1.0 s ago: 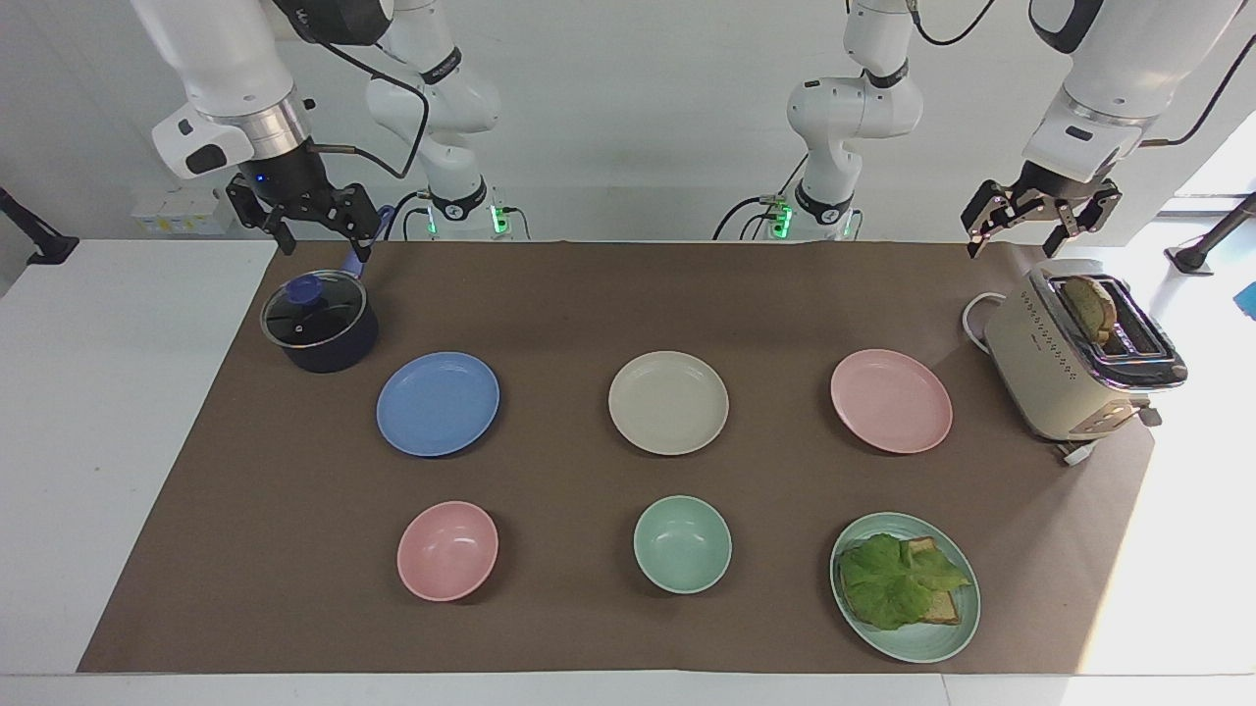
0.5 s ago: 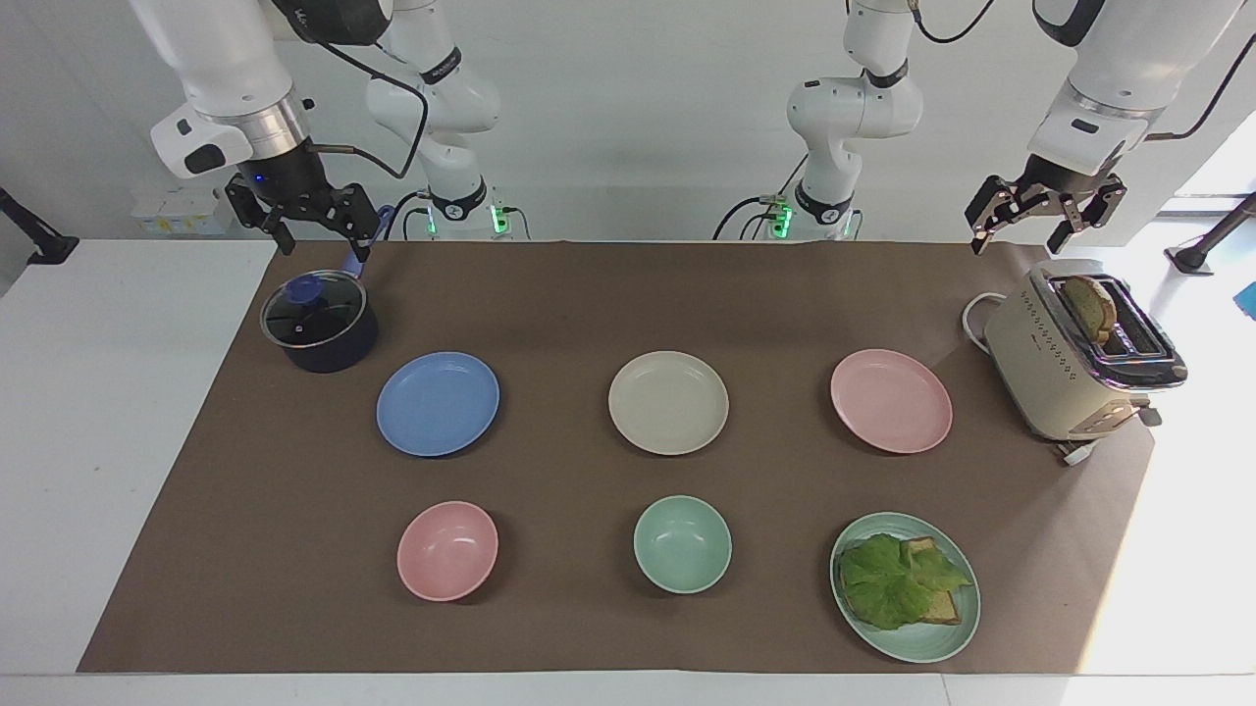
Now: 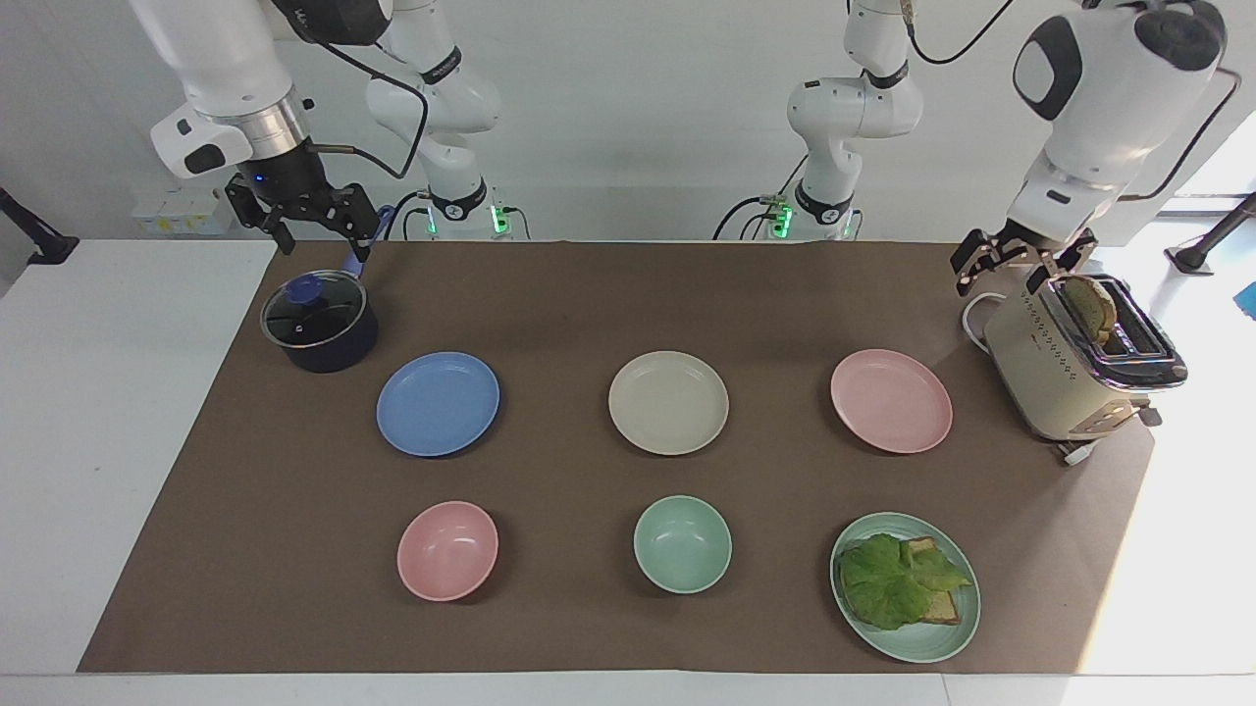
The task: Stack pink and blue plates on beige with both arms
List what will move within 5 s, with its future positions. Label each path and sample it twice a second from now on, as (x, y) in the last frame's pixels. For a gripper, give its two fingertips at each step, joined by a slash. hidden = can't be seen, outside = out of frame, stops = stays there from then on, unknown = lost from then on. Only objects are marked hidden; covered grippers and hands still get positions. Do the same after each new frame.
pink plate: (891, 400) (891, 400) (891, 400) (891, 400) (887, 398) (870, 382) (819, 360) (718, 374) (670, 391) stops
robot's left gripper: (964, 295)/(1029, 293) (928, 374)/(980, 370) (922, 386)/(968, 377) (916, 382)/(957, 371) (926, 380)/(934, 377) (928, 361)/(930, 361) (873, 341)/(875, 340) (757, 352)/(760, 351) (723, 376)/(725, 375) (708, 384)/(724, 381) (752, 394)/(799, 387)
robot's right gripper: (292, 250)/(362, 257) (291, 250)/(361, 257) (291, 250)/(360, 257) (288, 249)/(358, 257) (283, 252)/(353, 260) (279, 252)/(349, 260) (267, 272)/(336, 281) (281, 340)/(346, 346) (308, 391)/(368, 394) (342, 406)/(395, 404) (360, 418)/(400, 413)

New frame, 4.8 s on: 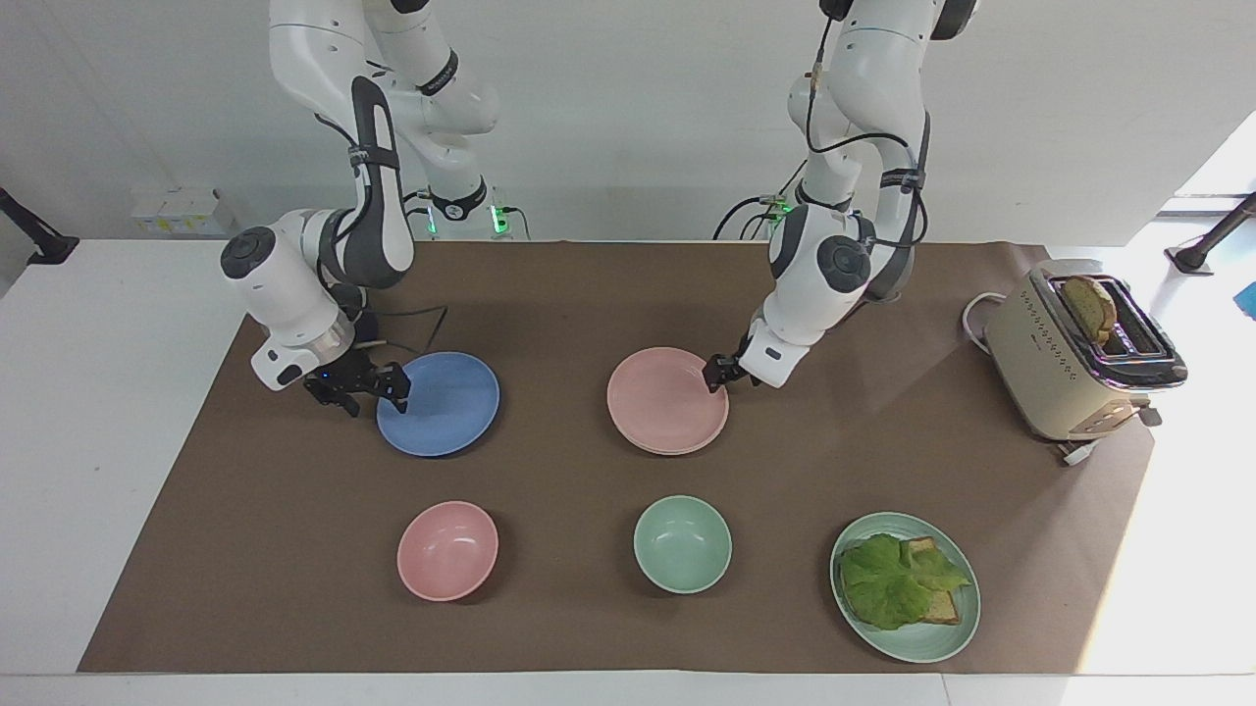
blue plate: (438, 402) (438, 402) (448, 395) (505, 388) (588, 387) (638, 390) (658, 389) (666, 396) stops
robot's left gripper: (716, 390)/(755, 384) (849, 401)/(902, 396) (944, 351)/(1008, 346) (970, 311)/(1036, 307) stops
robot's right gripper: (358, 414)/(402, 410) (373, 418)/(397, 416) (388, 411)/(391, 410) (434, 394)/(436, 393) (529, 385)/(532, 385) (579, 394)/(581, 394) (601, 388)/(604, 388) (601, 402)/(614, 400) (566, 392)/(621, 388) (420, 352)/(477, 359) (287, 288)/(349, 305)

